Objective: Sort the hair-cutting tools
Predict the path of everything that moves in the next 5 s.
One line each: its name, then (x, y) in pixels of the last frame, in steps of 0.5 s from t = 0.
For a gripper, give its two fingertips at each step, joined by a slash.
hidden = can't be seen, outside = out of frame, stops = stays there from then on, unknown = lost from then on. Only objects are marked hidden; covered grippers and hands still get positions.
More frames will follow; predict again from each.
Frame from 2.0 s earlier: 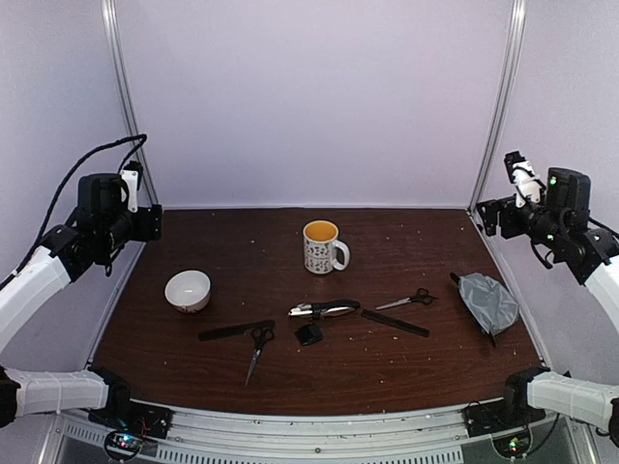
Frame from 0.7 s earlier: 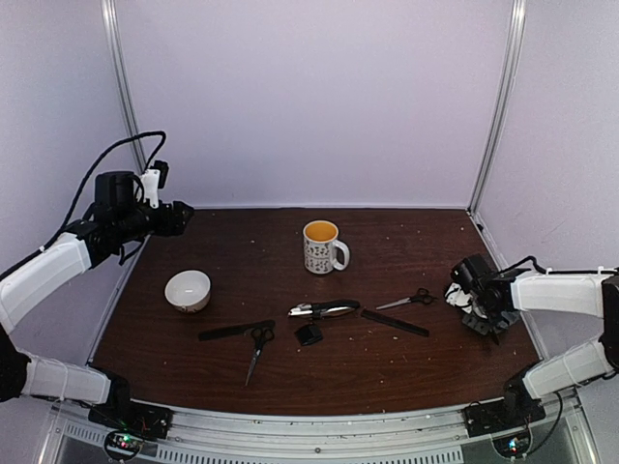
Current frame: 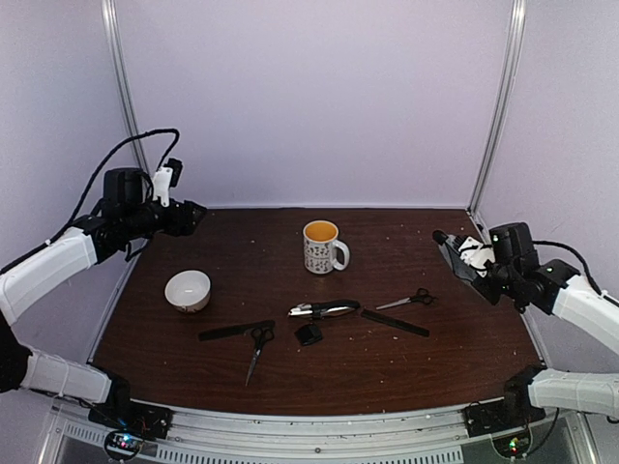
gray zippered pouch: (466, 265) (435, 309) (427, 313) (430, 307) (432, 303) (432, 303) (432, 305) (432, 305) stops
black and silver hair clipper: (325, 309) (325, 309) (325, 309) (325, 309) (325, 309) (325, 309) (325, 309) (325, 309) (326, 307) (328, 299) (332, 276)
robot's left gripper: (184, 207)/(207, 212) (247, 235)/(263, 254) (288, 269)/(298, 296) (312, 282)/(317, 308) (312, 289)/(316, 315) (309, 296)/(313, 322) (308, 298)/(312, 322) (306, 300)/(308, 321) (306, 300)/(308, 320) (307, 296)/(309, 312) (310, 271)/(313, 288)
robot's right gripper: (482, 268)/(483, 268) (452, 305)/(453, 304) (442, 310)/(443, 309) (448, 302)/(448, 301) (450, 299)/(451, 298) (450, 298)/(450, 298) (450, 300)/(450, 299) stops

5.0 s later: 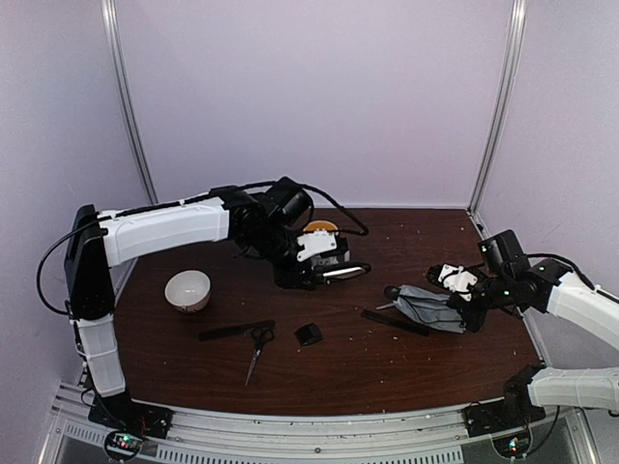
gray zippered pouch: (430, 309) (422, 312) (386, 329) (365, 344) (360, 348) (360, 349) (360, 349) (359, 349) (361, 350) (367, 351) (377, 345)
black and silver hair clipper: (333, 274) (338, 282) (329, 308) (333, 319) (337, 329) (343, 337) (354, 342) (368, 346) (374, 350) (374, 355) (366, 360)
robot's left gripper: (310, 272)/(313, 288) (309, 278)/(310, 298) (295, 298)/(296, 321) (297, 307)/(298, 329) (300, 313)/(300, 335) (303, 322)/(302, 345) (316, 324)/(315, 346) (332, 331)/(331, 353) (347, 340)/(345, 361) (350, 340)/(350, 360) (326, 319)/(328, 348)
robot's right gripper: (448, 304)/(448, 303) (437, 306)/(438, 305) (401, 319)/(401, 318) (377, 333)/(377, 332) (377, 335)/(377, 334) (375, 336)/(375, 335) (374, 336)/(374, 335) (373, 338)/(373, 337) (374, 343)/(374, 342) (376, 345)/(376, 344) (380, 344)/(380, 344)

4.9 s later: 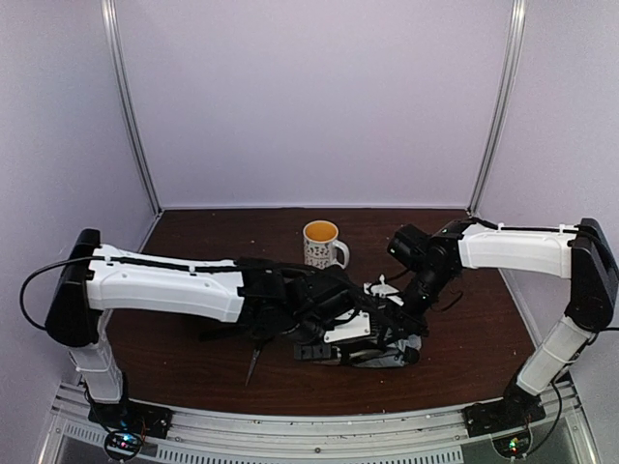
black and silver hair clipper: (367, 360) (365, 367) (365, 367) (365, 367) (365, 367) (365, 367) (365, 367) (373, 356) (373, 354) (373, 351) (371, 348)
robot's left gripper: (328, 324)/(329, 351) (299, 331)/(308, 353) (326, 345)/(333, 360) (337, 344)/(341, 354) (329, 355)/(331, 360) (332, 361)/(333, 362) (332, 368)/(332, 369) (328, 367)/(328, 368) (328, 376)/(328, 376) stops
robot's right gripper: (380, 344)/(380, 343) (381, 345)/(381, 344) (386, 347)/(386, 346) (406, 333)/(405, 318) (390, 376)/(384, 359) (366, 387)/(354, 363) (360, 387)/(351, 372) (371, 373)/(363, 355) (371, 370)/(363, 352) (368, 371)/(362, 354) (373, 364)/(368, 338)

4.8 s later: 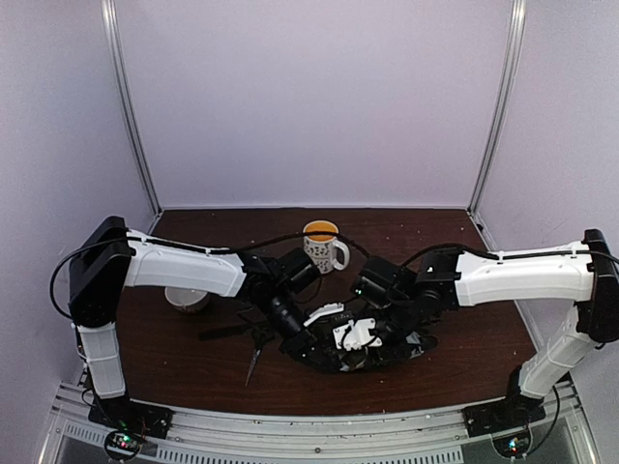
gray zippered pouch: (375, 347) (368, 345) (360, 343) (360, 341) (367, 339) (369, 332) (367, 325) (365, 327) stops
robot's left gripper: (329, 373)/(329, 374) (325, 376)/(325, 376) (321, 376)/(321, 377) (318, 374)/(318, 375) (314, 351)/(314, 352) (317, 346)/(317, 347) (319, 335)/(320, 336) (314, 339)/(314, 340) (298, 317)/(305, 324) (293, 258)/(303, 269) (282, 257)/(293, 270)
robot's right gripper: (368, 364)/(363, 346) (379, 362)/(374, 336) (413, 340)/(413, 317) (403, 338)/(402, 335) (423, 320)/(422, 320) (418, 318)/(418, 314) (414, 303)/(414, 302) (415, 313)/(415, 312) (409, 289)/(412, 285) (432, 295)/(435, 289) (429, 295)/(433, 290)

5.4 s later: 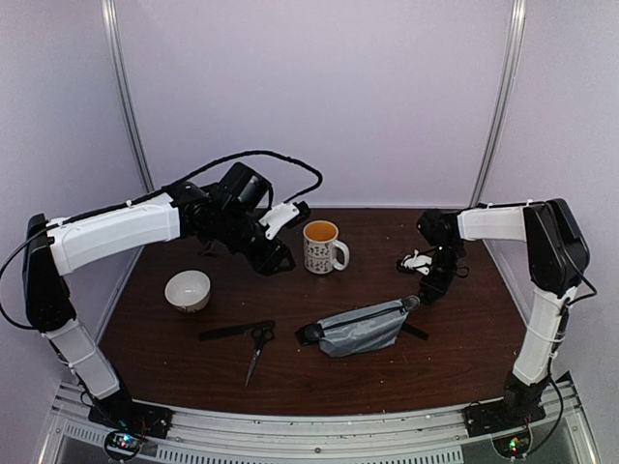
black-handled scissors with silver blades: (409, 300) (409, 300) (420, 289) (432, 277) (420, 281) (399, 299) (387, 308) (380, 313) (376, 316) (371, 318) (366, 323)
robot's left gripper: (282, 254)/(293, 267) (282, 254)/(293, 267) (282, 254)/(293, 267) (282, 254)/(293, 267) (290, 270)/(301, 282) (293, 320)/(305, 327) (301, 324)/(313, 328) (305, 330)/(314, 333) (309, 334)/(311, 334) (313, 332)/(313, 332) (314, 333)/(315, 334)
robot's right gripper: (429, 299)/(433, 292) (432, 300)/(435, 294) (436, 297)/(436, 296) (458, 275)/(459, 274) (453, 266)/(453, 265) (436, 281)/(437, 280) (423, 281)/(423, 280) (418, 287)/(418, 286) (420, 282)/(420, 281) (415, 284)/(415, 283) (403, 296)/(403, 294)

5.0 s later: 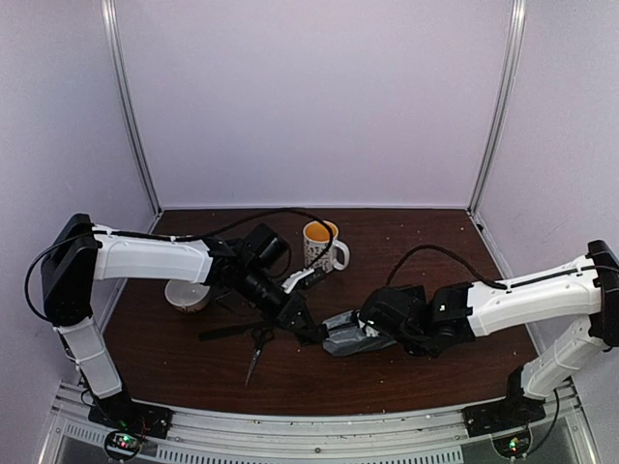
black-handled scissors with silver blades: (366, 323) (374, 317) (380, 312) (380, 314) (377, 320) (372, 325) (371, 324) (370, 324) hidden hidden hidden
robot's right gripper: (402, 296)/(402, 294) (413, 289)/(414, 271) (389, 305)/(390, 288) (387, 303)/(387, 298) (393, 310)/(393, 309) (385, 316)/(385, 314) (379, 316)/(378, 314) (383, 320)/(381, 307) (419, 298)/(423, 285) (417, 310)/(422, 297) (422, 312)/(422, 312)

